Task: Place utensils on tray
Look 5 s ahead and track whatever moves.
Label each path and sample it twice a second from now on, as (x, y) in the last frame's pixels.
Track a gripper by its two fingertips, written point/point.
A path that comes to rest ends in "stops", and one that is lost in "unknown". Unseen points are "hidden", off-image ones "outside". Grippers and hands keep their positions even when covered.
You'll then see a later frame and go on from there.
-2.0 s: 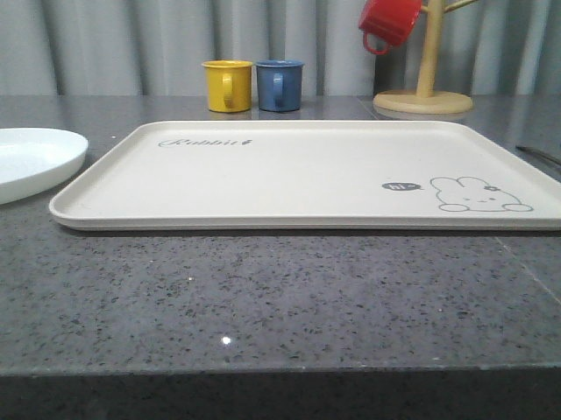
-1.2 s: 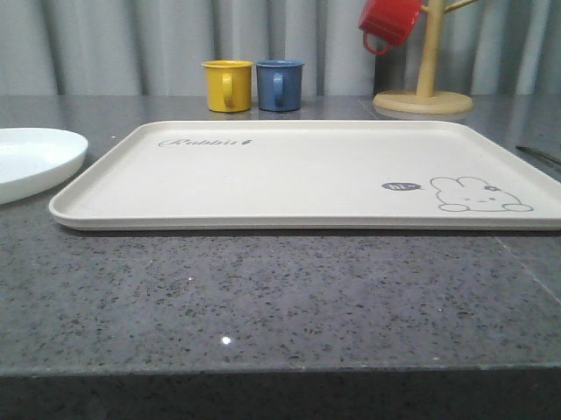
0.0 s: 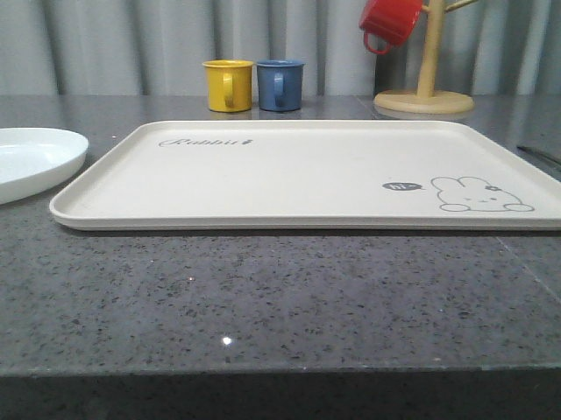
white round plate: (32, 164) (32, 164) (32, 164) (32, 164) (31, 163) (29, 163) (33, 158) (110, 160) (203, 169) stops
robot's left gripper: outside outside outside outside outside outside outside (48, 59)/(49, 59) (141, 138)/(144, 137) (136, 67)/(168, 60) outside

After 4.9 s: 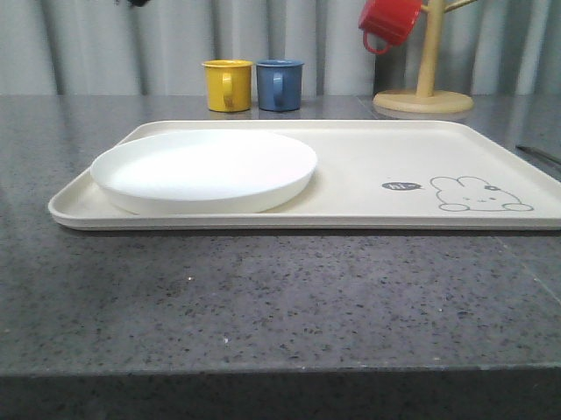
metal fork: (543, 157) (543, 157) (543, 157) (543, 157) (543, 157) (543, 157) (523, 156) (432, 154) (376, 160) (378, 173) (378, 173)
robot's right gripper: outside outside outside outside outside outside outside (412, 82)/(419, 82) (367, 149)/(374, 149) (360, 148)/(398, 149) (528, 53)/outside

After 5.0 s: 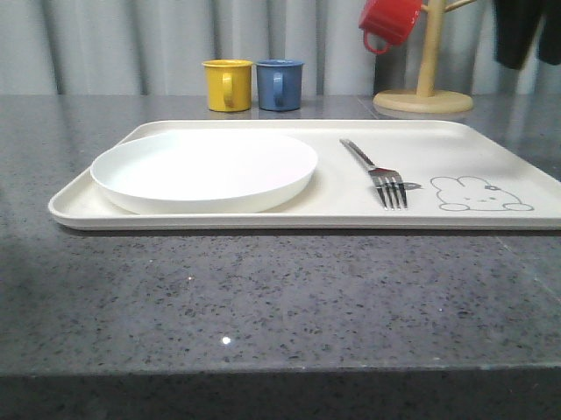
pair of metal chopsticks: hidden hidden hidden (527, 128) (440, 136) (419, 173) stops
robot's right gripper: (537, 55)/outside outside outside outside (450, 132)/(466, 136) (424, 156)/(460, 165) outside outside outside outside (547, 108)/(555, 109)

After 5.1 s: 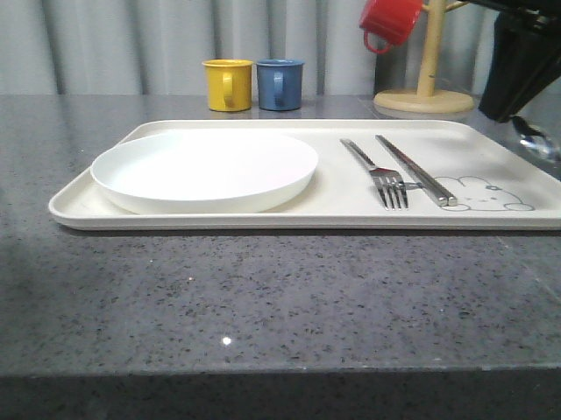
metal spoon: (517, 125) (487, 158) (474, 171) stops
robot's right gripper: (510, 110)/(517, 111) (470, 151)/(481, 154) (481, 85)/(522, 90) outside outside outside outside outside stops

